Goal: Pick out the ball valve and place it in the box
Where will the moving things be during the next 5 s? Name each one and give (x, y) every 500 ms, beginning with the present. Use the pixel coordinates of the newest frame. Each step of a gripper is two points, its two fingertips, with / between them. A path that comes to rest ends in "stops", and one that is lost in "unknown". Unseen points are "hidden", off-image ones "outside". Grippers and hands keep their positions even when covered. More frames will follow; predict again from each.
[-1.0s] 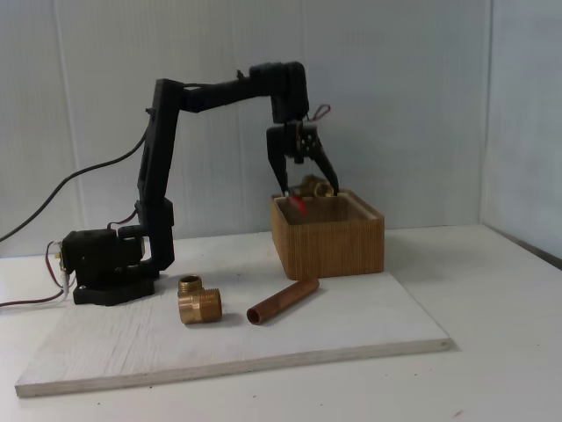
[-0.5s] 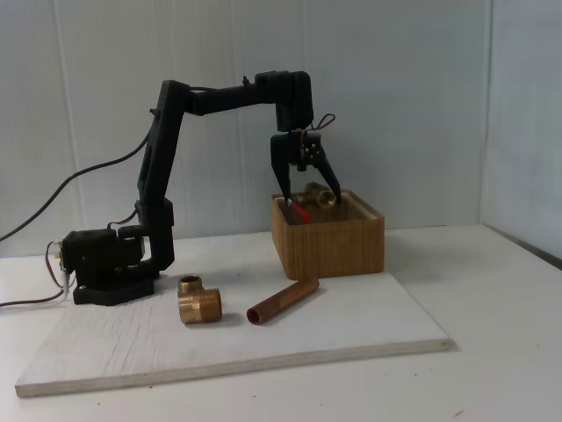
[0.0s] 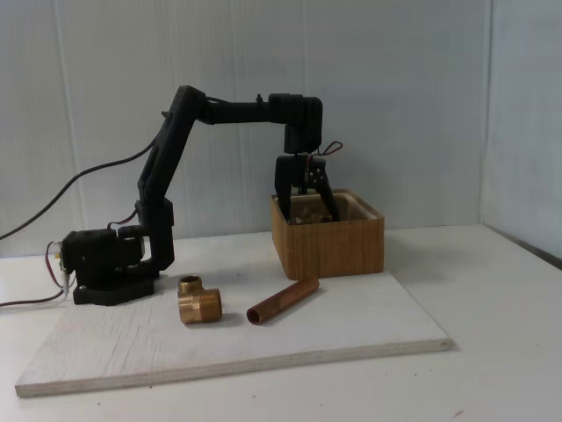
gripper: (295, 237)/(300, 231) (301, 241)/(306, 235) (296, 238)/(297, 232) (299, 239)/(301, 233) (299, 239)/(300, 233) (293, 244)/(294, 239) (293, 243)/(294, 237) (293, 240)/(295, 233) (307, 201)/(308, 193) (268, 141)/(272, 132) (241, 143)/(247, 135)

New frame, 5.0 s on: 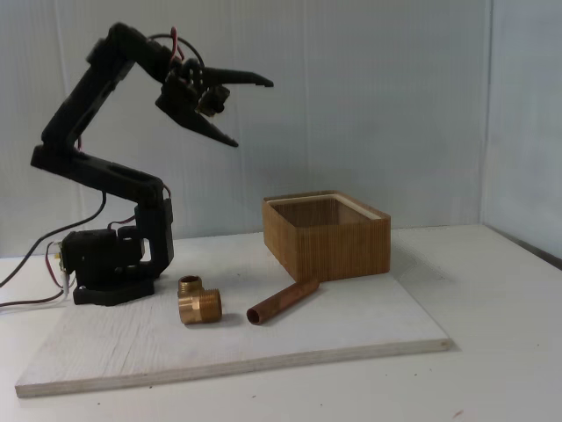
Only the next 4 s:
gripper: (241, 143)/(247, 135) (230, 165)/(235, 159) (253, 184)/(256, 177) (273, 141)/(275, 136) (283, 207)/(288, 197) (270, 248)/(279, 237) (244, 277)/(262, 262) (235, 284)/(254, 269) (235, 284)/(254, 269)

